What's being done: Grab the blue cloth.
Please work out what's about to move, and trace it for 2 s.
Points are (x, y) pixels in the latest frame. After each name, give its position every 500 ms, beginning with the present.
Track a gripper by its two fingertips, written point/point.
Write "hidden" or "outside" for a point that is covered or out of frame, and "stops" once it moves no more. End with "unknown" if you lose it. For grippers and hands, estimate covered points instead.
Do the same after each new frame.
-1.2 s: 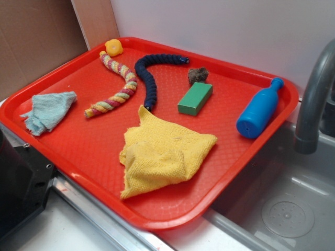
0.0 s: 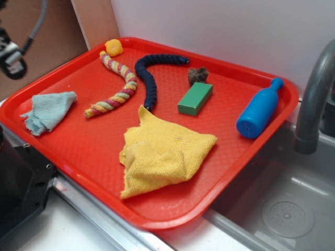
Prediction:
light blue cloth: (48, 111) (48, 112) (52, 112) (59, 111) (44, 94)
robot's right gripper: (9, 52)/(27, 65) (25, 78)/(40, 94) (48, 99)/(62, 116) (68, 102)/(77, 112) (57, 88)/(62, 93)

